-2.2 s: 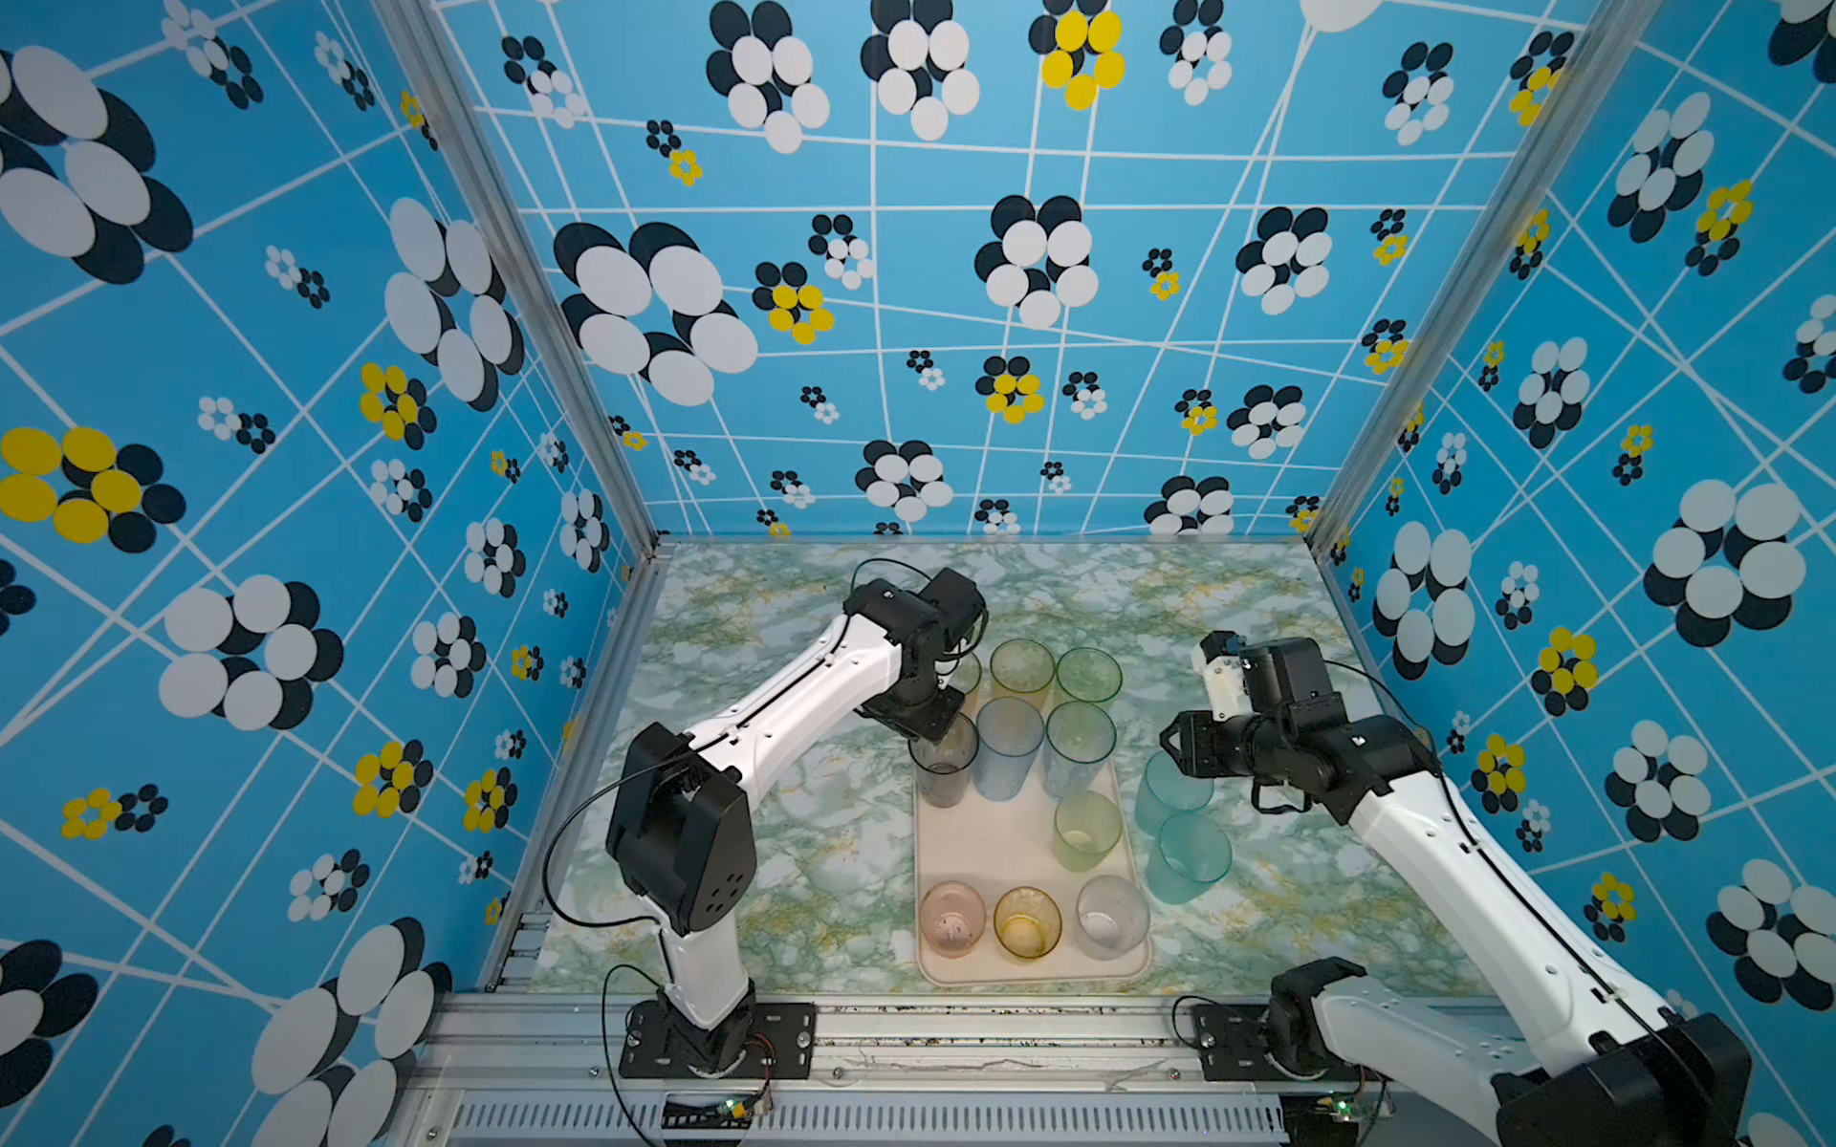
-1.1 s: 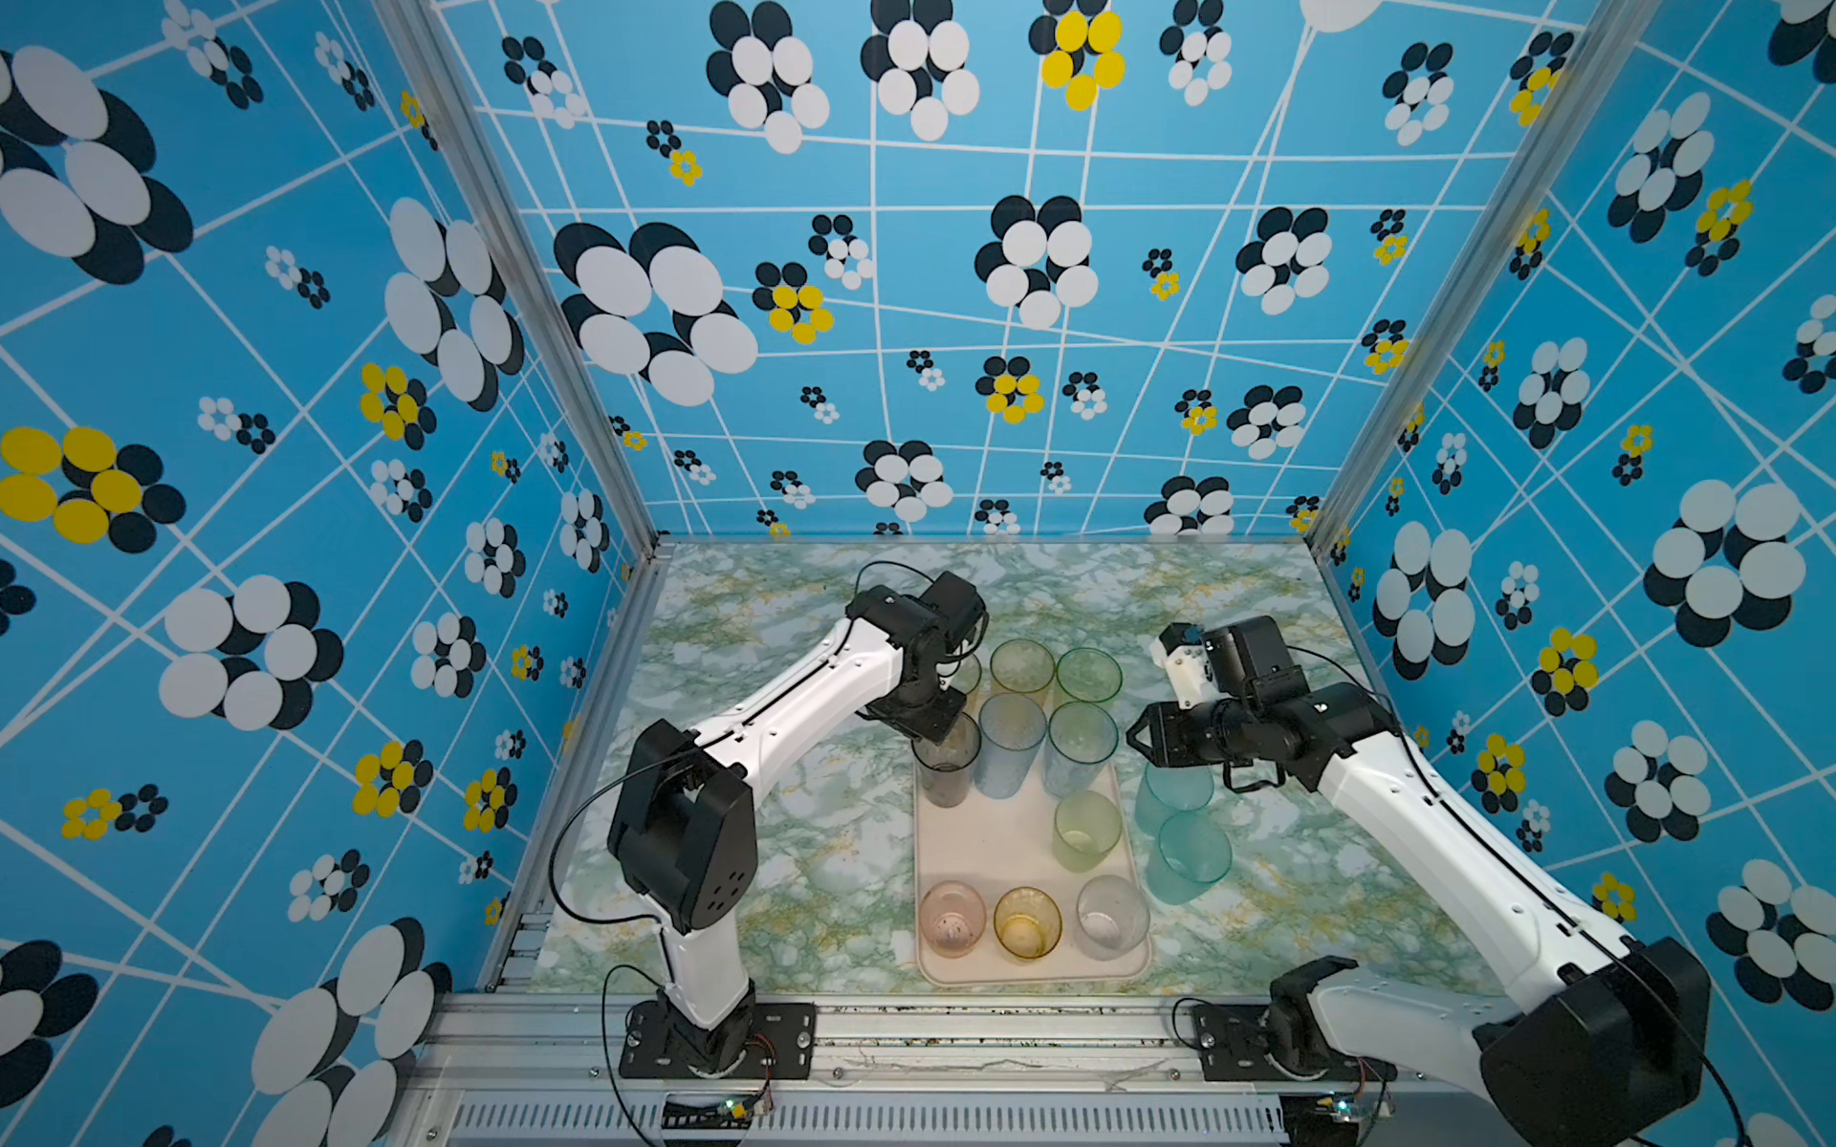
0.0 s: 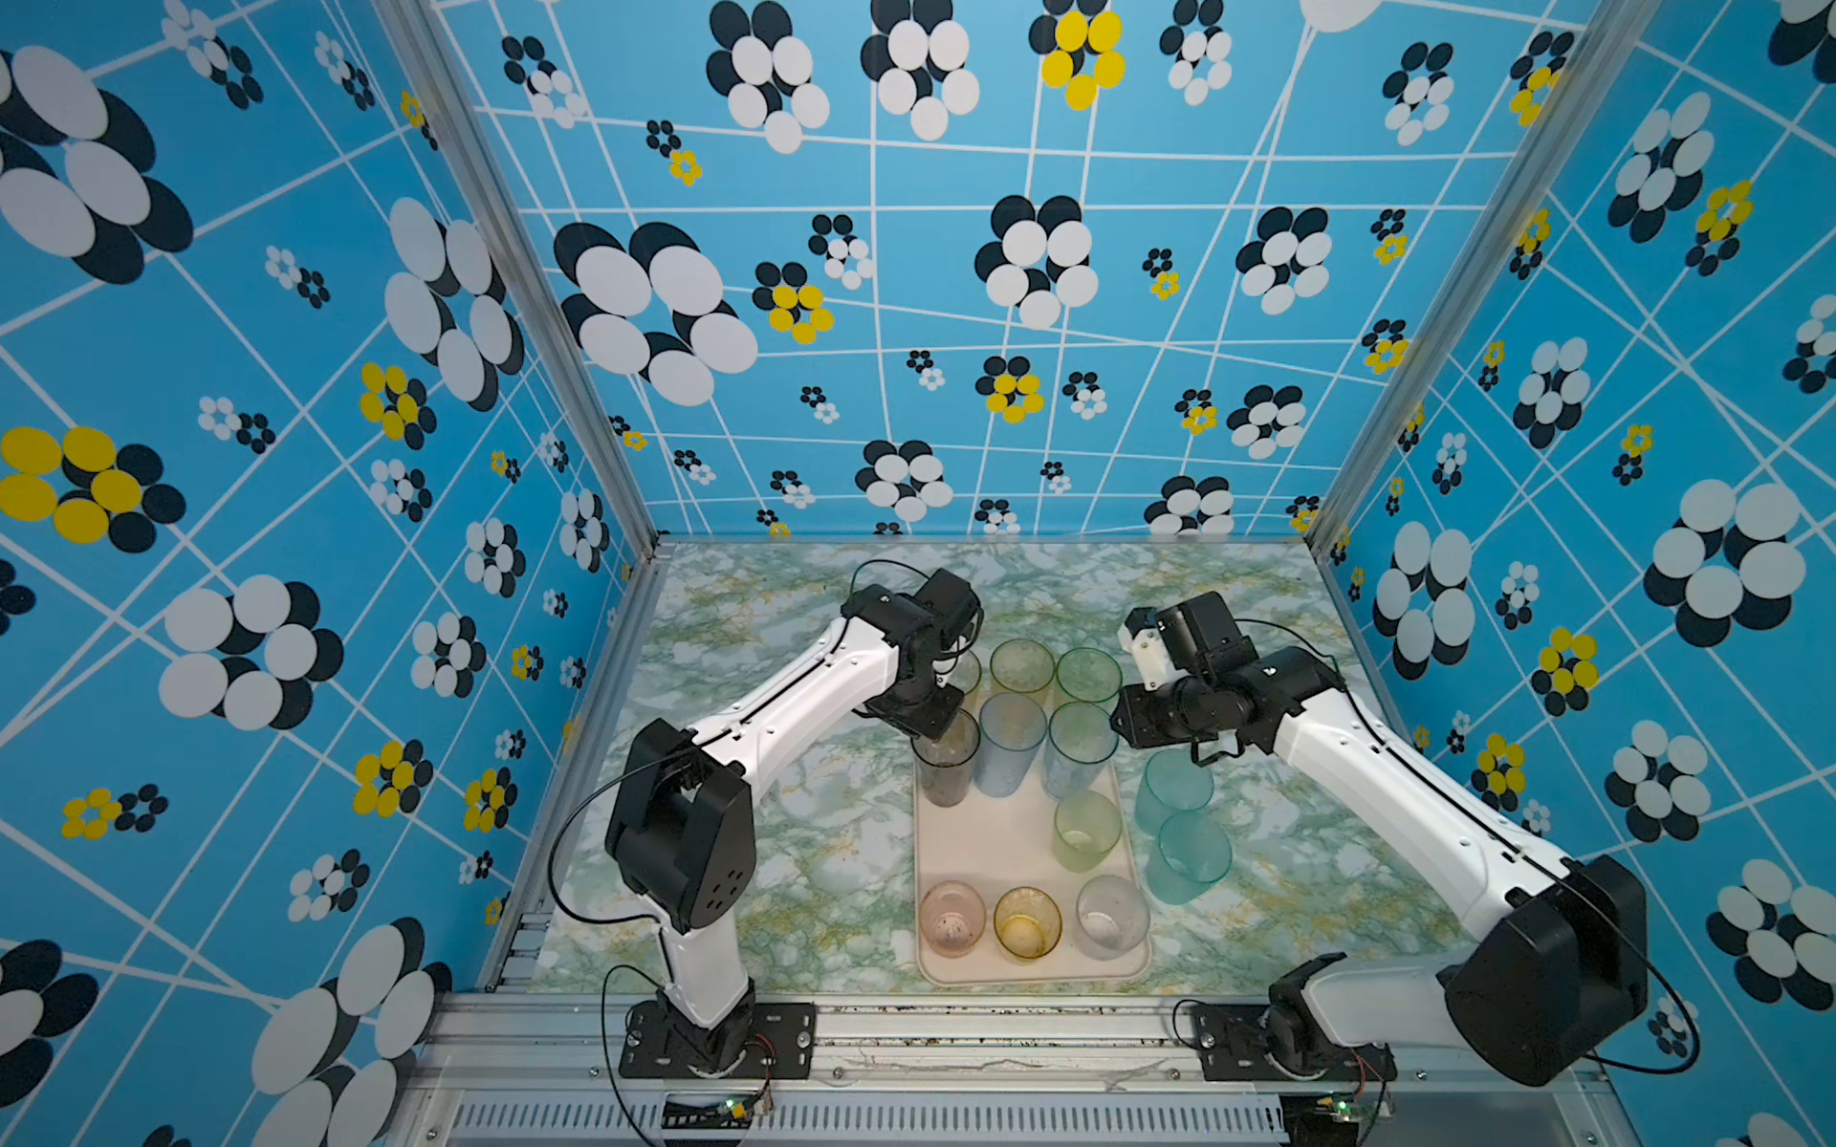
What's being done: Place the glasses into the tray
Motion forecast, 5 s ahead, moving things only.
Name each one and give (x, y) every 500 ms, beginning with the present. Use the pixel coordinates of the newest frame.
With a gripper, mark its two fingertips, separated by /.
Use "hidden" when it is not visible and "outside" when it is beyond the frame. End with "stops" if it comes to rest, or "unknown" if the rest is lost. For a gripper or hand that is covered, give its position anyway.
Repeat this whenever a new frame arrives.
robot's right gripper: (1112, 724)/(1128, 722) (1107, 730)/(1122, 728) (1107, 727)/(1114, 726) (1116, 726)/(1117, 726) (1117, 724)/(1123, 723) (1117, 717)/(1134, 714) (1074, 706)/(1087, 701) (1041, 719)/(1054, 714) stops

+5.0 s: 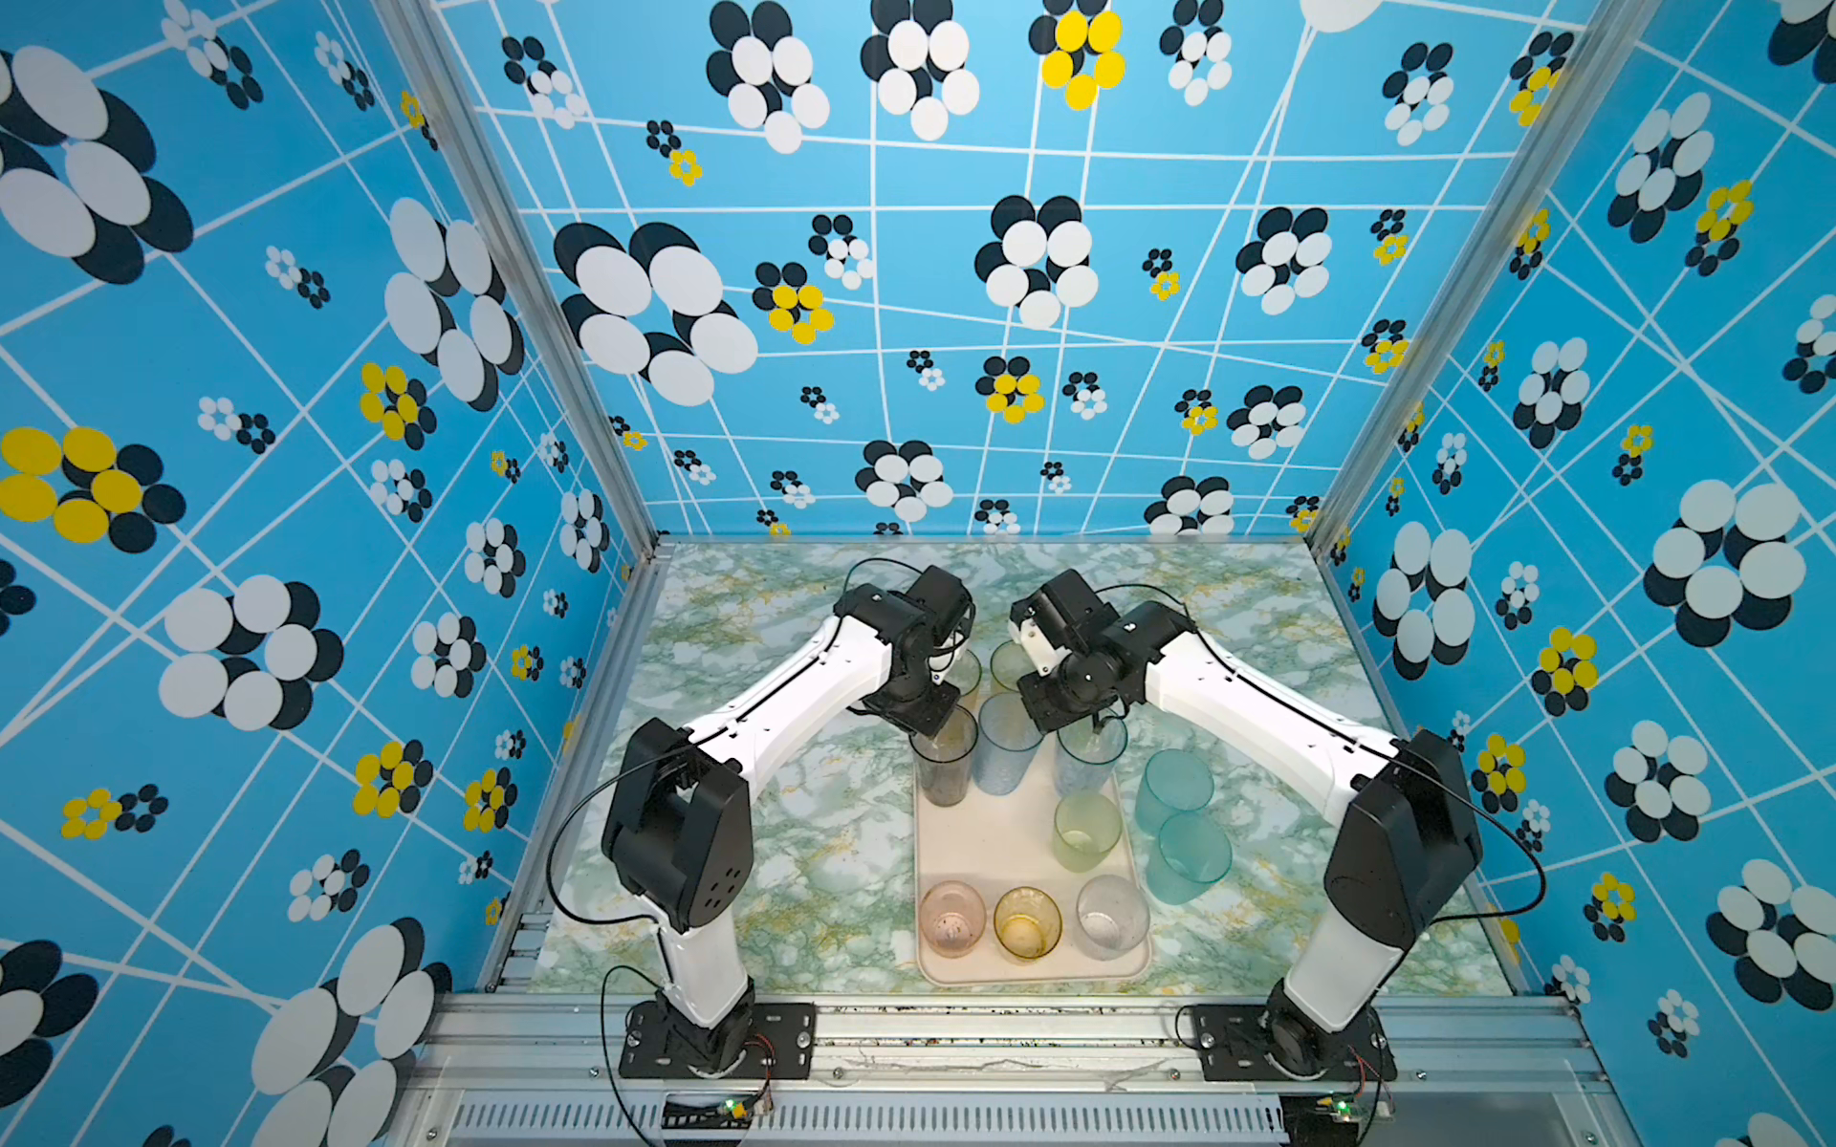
robot's left gripper: (918, 723)/(921, 725) (918, 723)/(921, 725) (918, 723)/(921, 725) (924, 722)/(927, 724) (925, 718)/(928, 720) (921, 716)/(928, 720) (921, 717)/(931, 723) (918, 705)/(929, 712) (910, 684)/(921, 689) (883, 648)/(895, 651) (881, 648)/(892, 651)
robot's right gripper: (1035, 711)/(1040, 709) (1038, 711)/(1040, 710) (1045, 712)/(1048, 711) (1040, 712)/(1055, 705) (1038, 706)/(1056, 699) (1044, 700)/(1066, 690) (1050, 700)/(1077, 688) (1084, 699)/(1115, 688) (1156, 707)/(1191, 702) (1215, 765)/(1240, 766) (1214, 776)/(1231, 778)

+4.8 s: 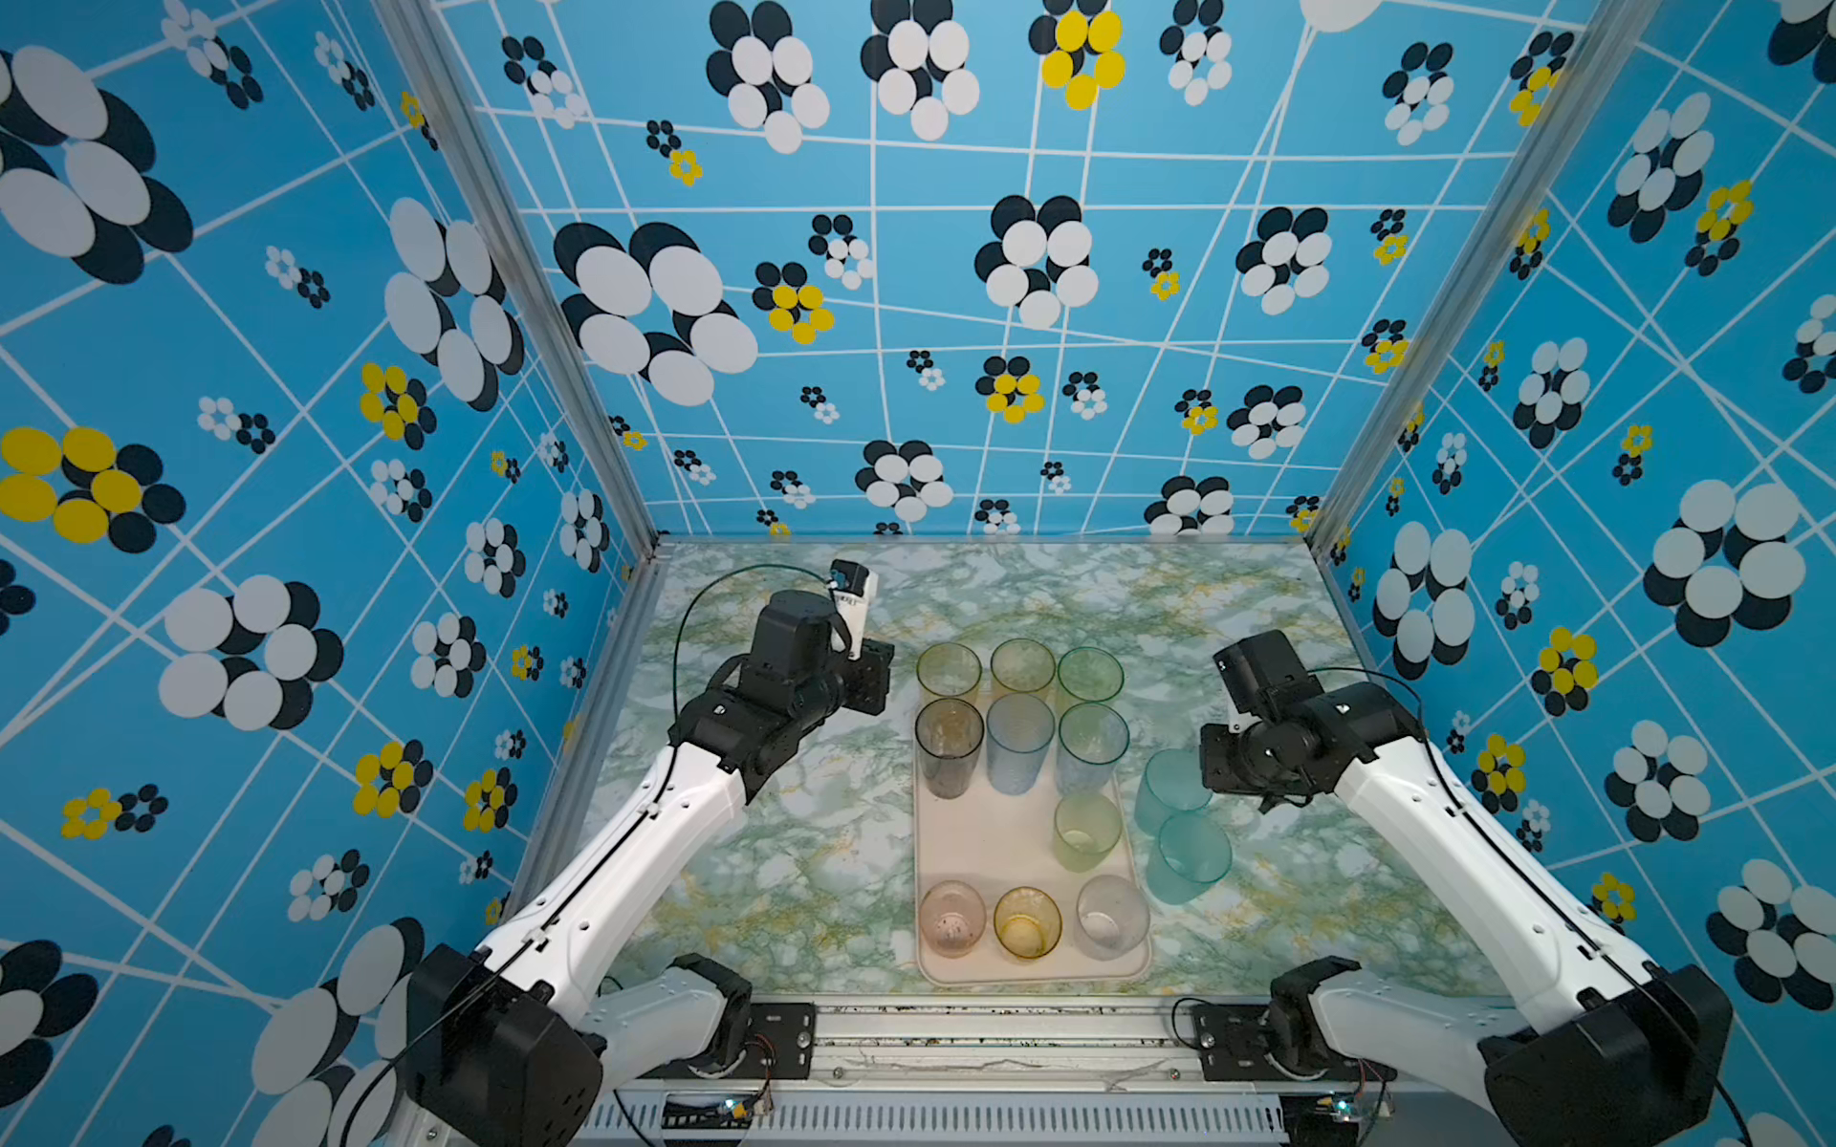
teal glass: (1170, 791) (1170, 791) (1170, 791) (1170, 791) (1170, 790) (1186, 778) (1215, 736) (1207, 699) (1083, 758) (1027, 807) (986, 817)
robot's right gripper: (1215, 771)/(1234, 773) (1209, 772)/(1224, 774) (1207, 773)/(1218, 774) (1203, 775)/(1212, 776) (1208, 777)/(1210, 778) (1222, 776)/(1223, 776) (1260, 729)/(1261, 729) (1259, 691)/(1260, 691) (1109, 743)/(1110, 743) (1053, 783)/(1054, 783) (1009, 794)/(1010, 794)

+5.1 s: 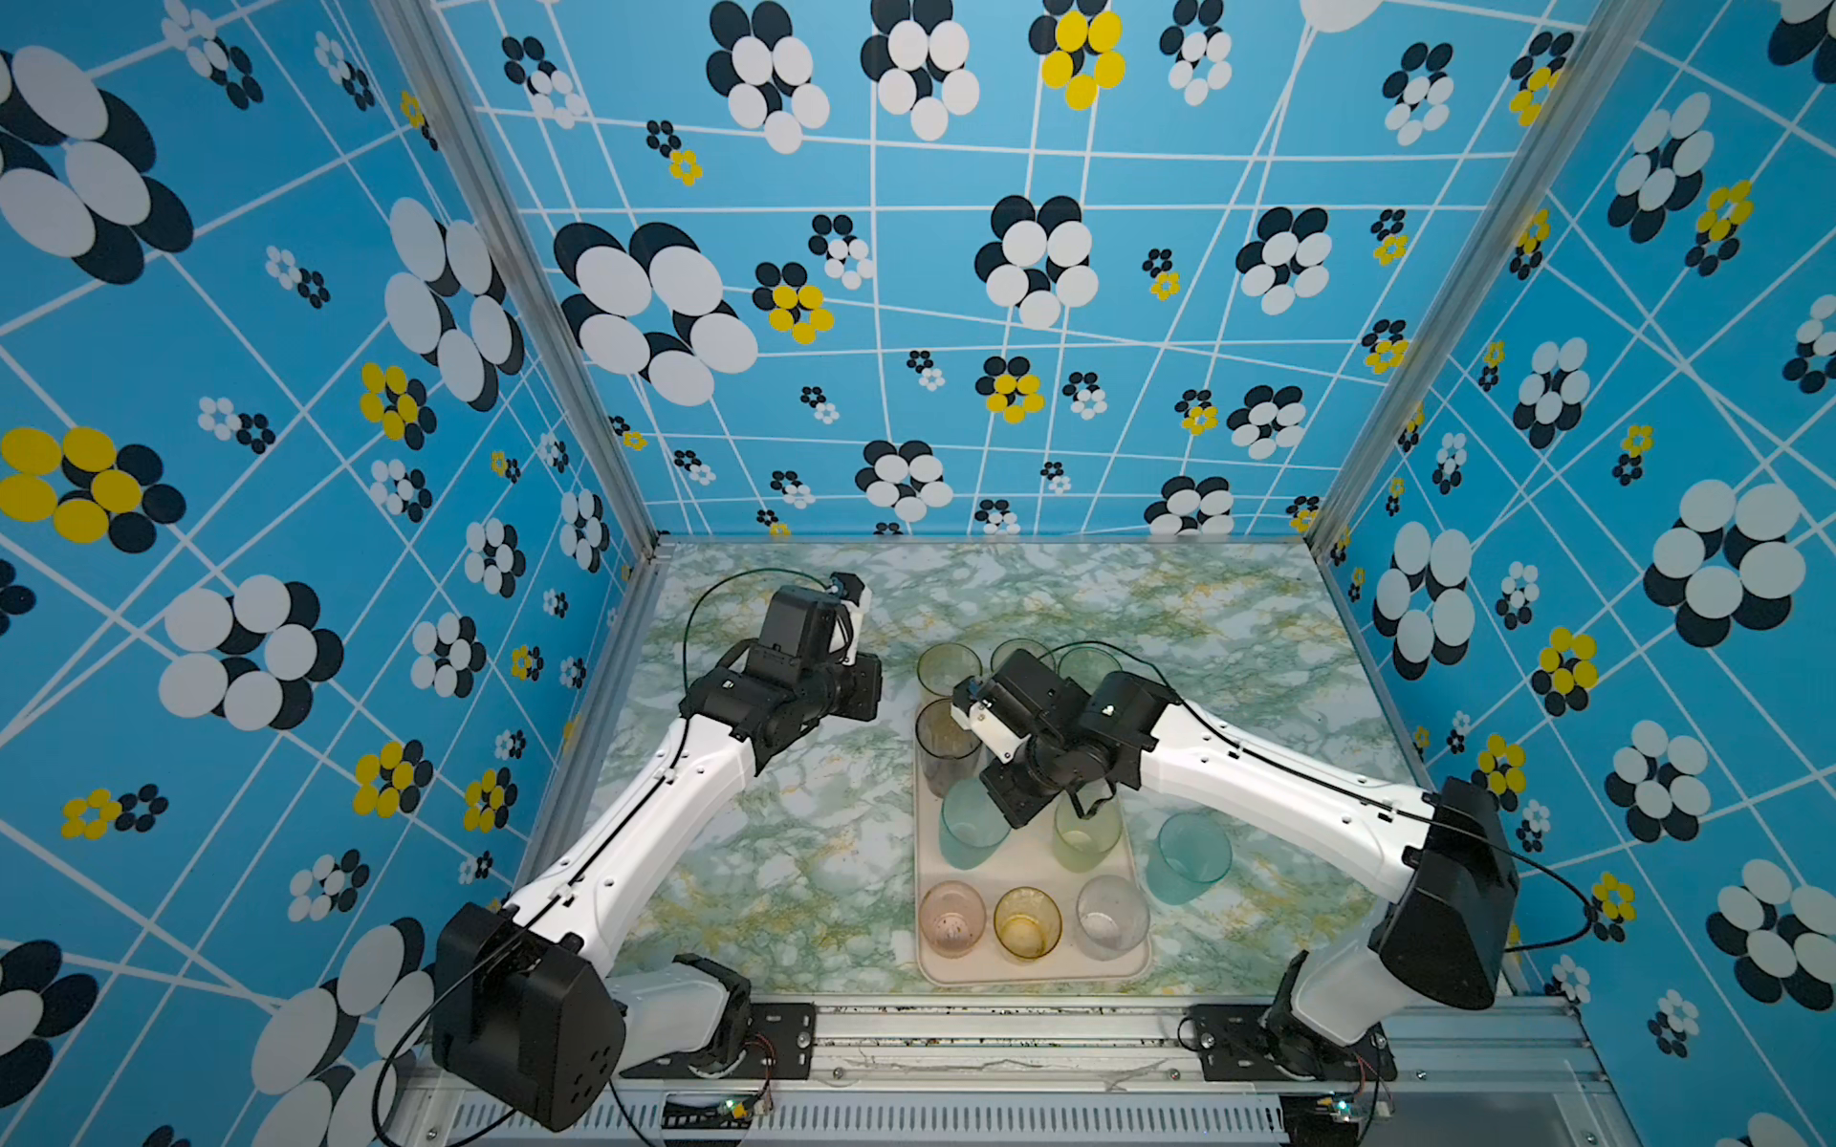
robot's left gripper: (868, 672)/(879, 674) (866, 672)/(876, 673) (864, 673)/(875, 674) (862, 674)/(873, 676) (860, 674)/(871, 675) (860, 676)/(871, 677) (857, 678)/(868, 679) (861, 681)/(870, 683) (973, 682)/(982, 687) (1102, 728)/(1109, 735) (1153, 785)/(1158, 792)
robot's right gripper: (998, 793)/(999, 792) (977, 793)/(977, 792) (974, 797)/(975, 796) (972, 799)/(972, 798) (969, 800)/(974, 796) (968, 801)/(976, 794) (971, 790)/(982, 781) (1068, 753)/(1084, 744) (1252, 716)/(1279, 719) (1277, 719)/(1303, 727) (1275, 714)/(1301, 723)

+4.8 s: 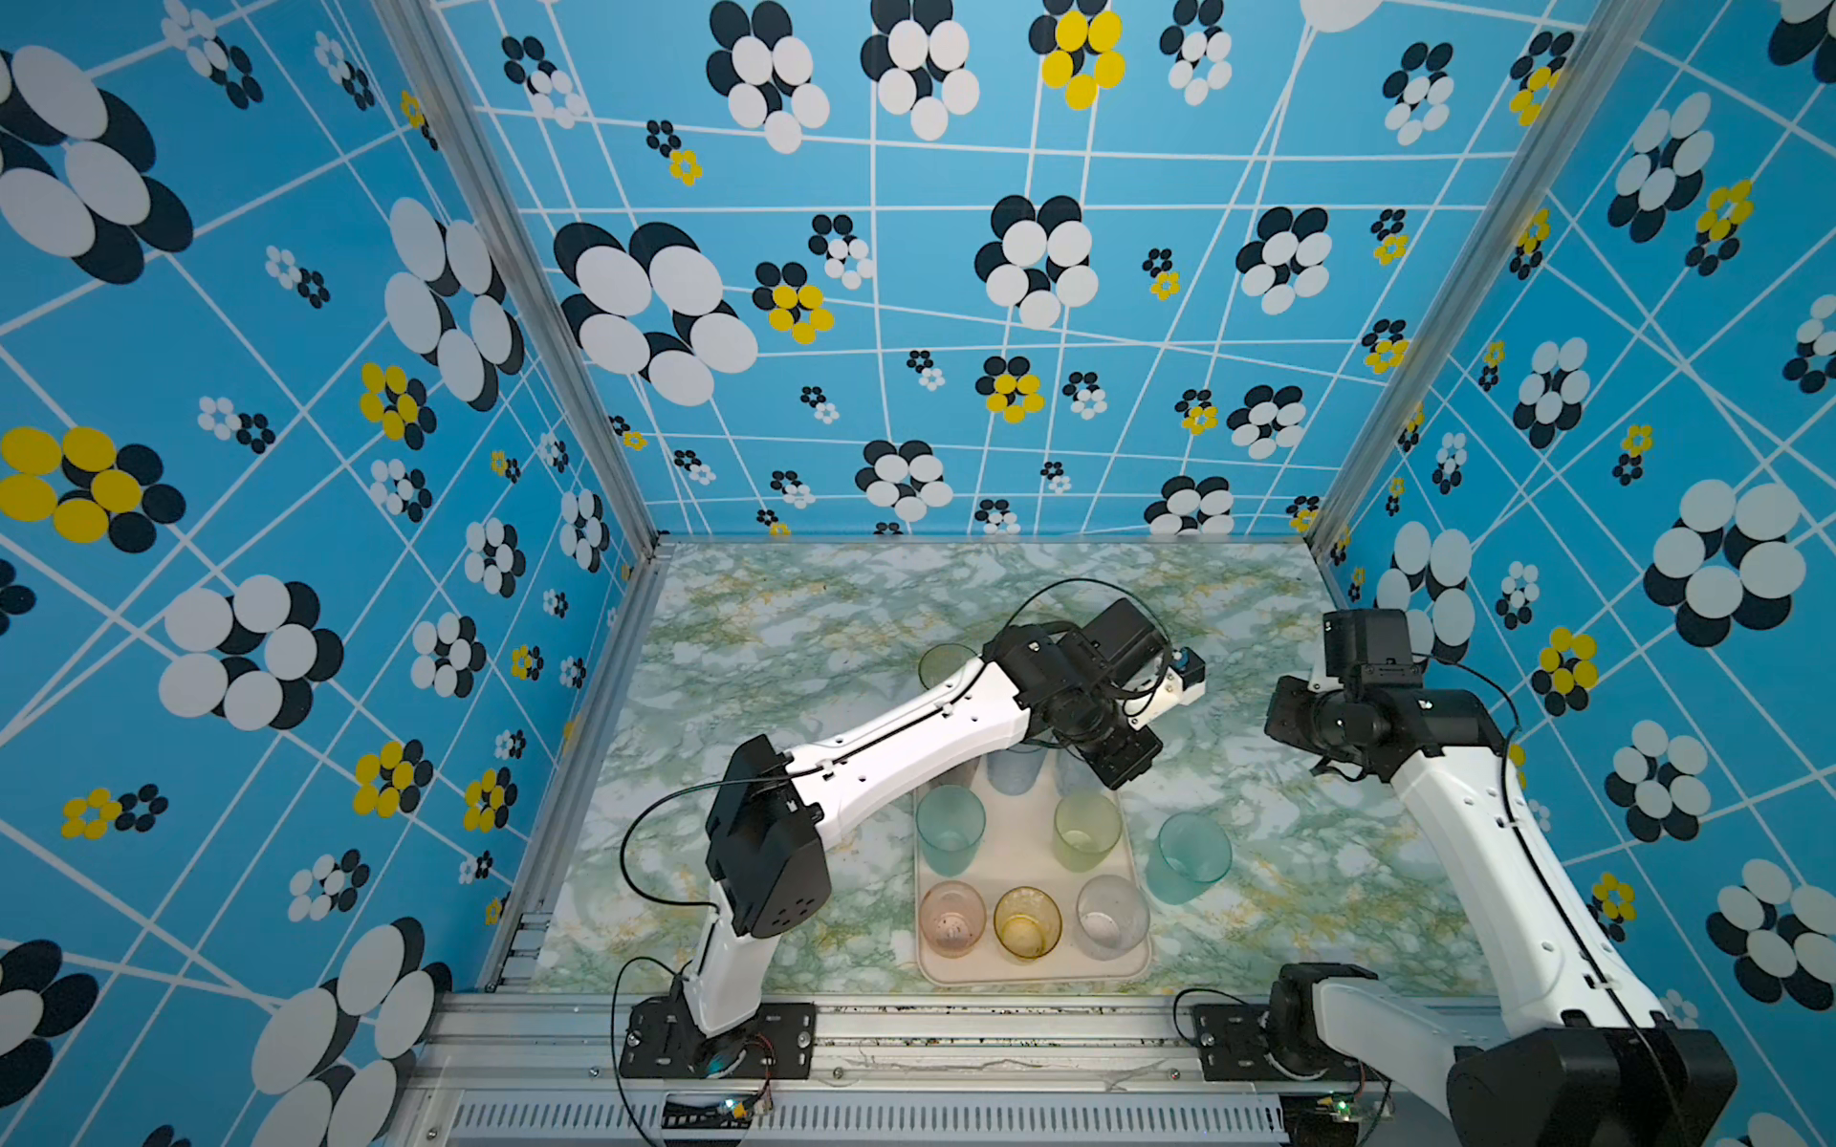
teal glass: (1188, 855) (1188, 855) (1188, 855) (1188, 855) (1188, 855) (1187, 855) (1186, 857) (1182, 853) (1165, 808) (1085, 775) (1028, 780)
robot's left gripper: (1140, 762)/(1146, 769) (1175, 825)/(1181, 835) (1170, 821)/(1177, 834) (1177, 811)/(1184, 825) (1175, 818)/(1182, 831) (1179, 814)/(1184, 823) (1177, 821)/(1177, 822) (1179, 819)/(1179, 821) (1171, 771)/(1172, 772) (1054, 715)/(1055, 716) (1015, 743)/(1016, 744)

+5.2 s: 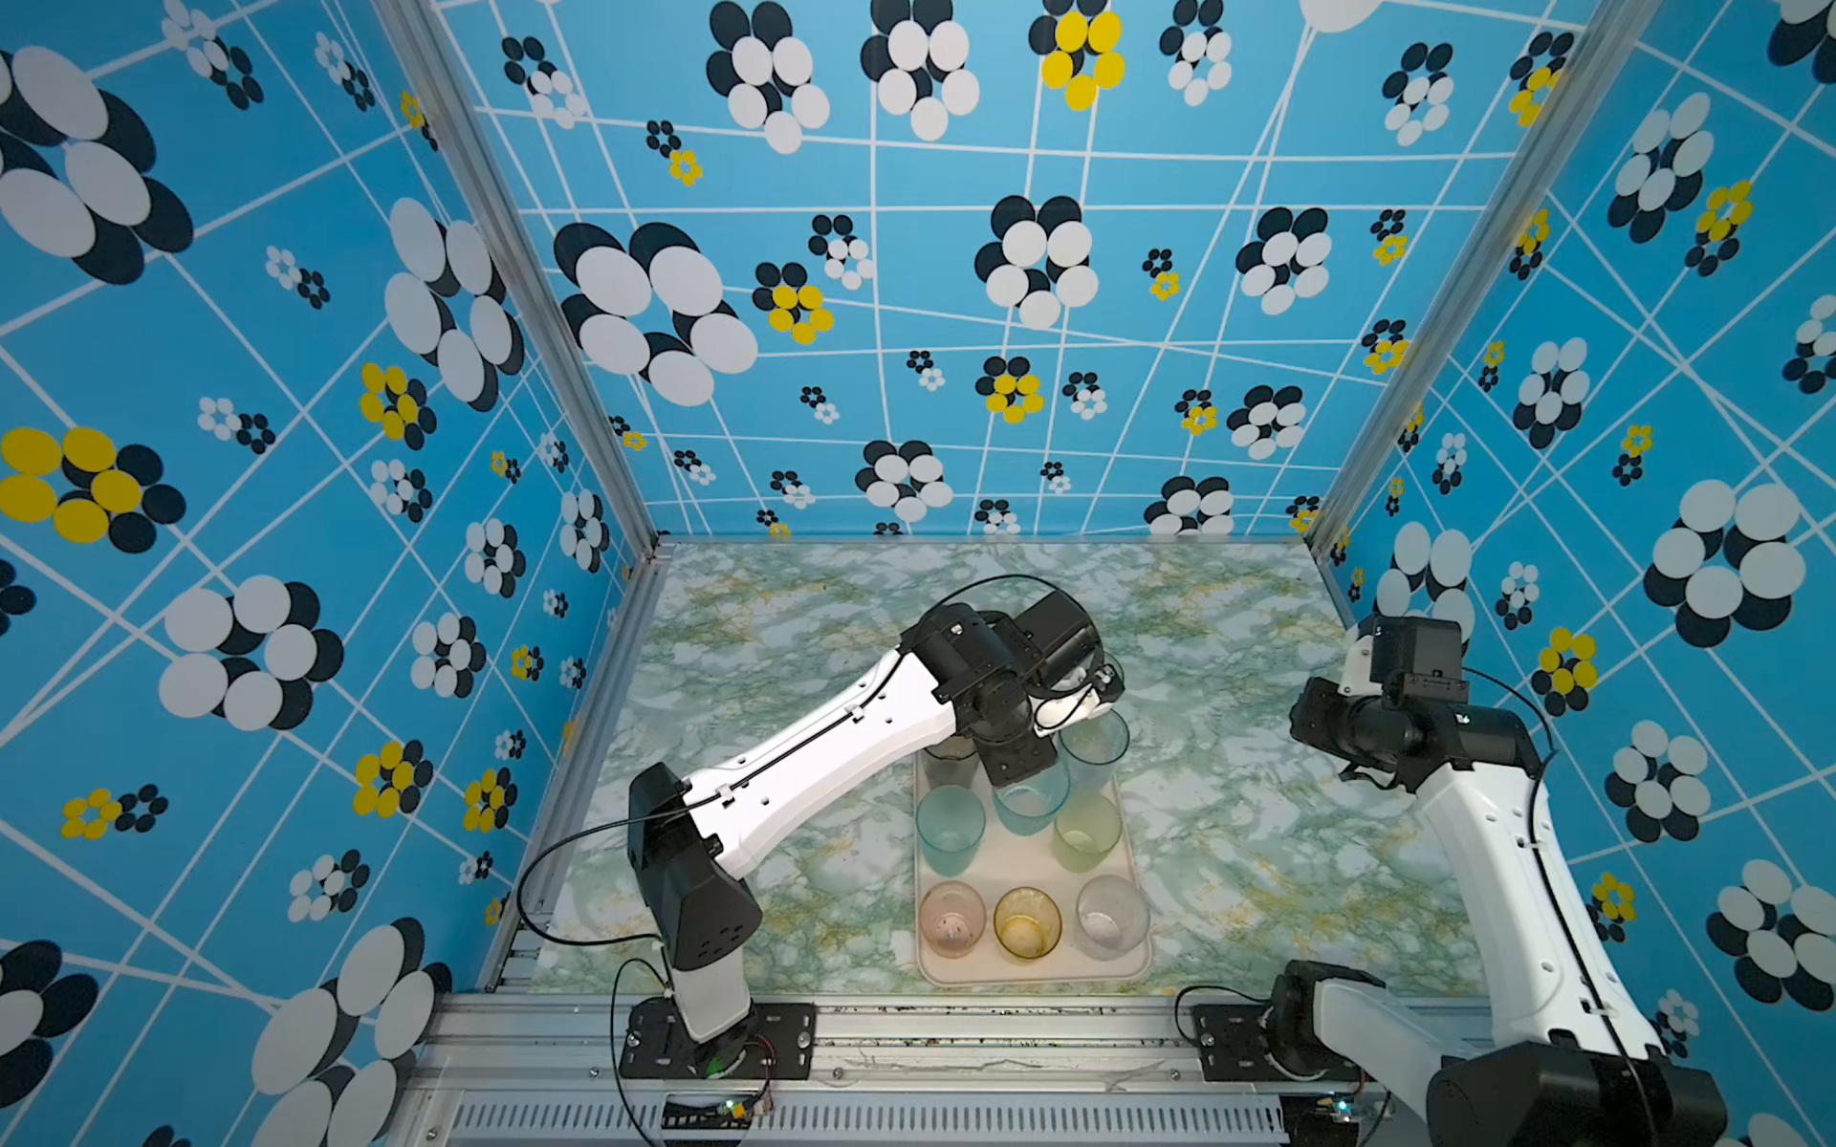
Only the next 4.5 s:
robot's left gripper: (1019, 751)/(1020, 752) (1019, 774)/(1019, 775) (1016, 785)/(1016, 786) (1018, 786)/(1018, 787) (1015, 790)/(1015, 791) (1014, 791)/(1014, 792) (1014, 788)/(1017, 794) (1016, 785)/(1022, 796) (1021, 774)/(1027, 788) (1023, 755)/(1030, 769)

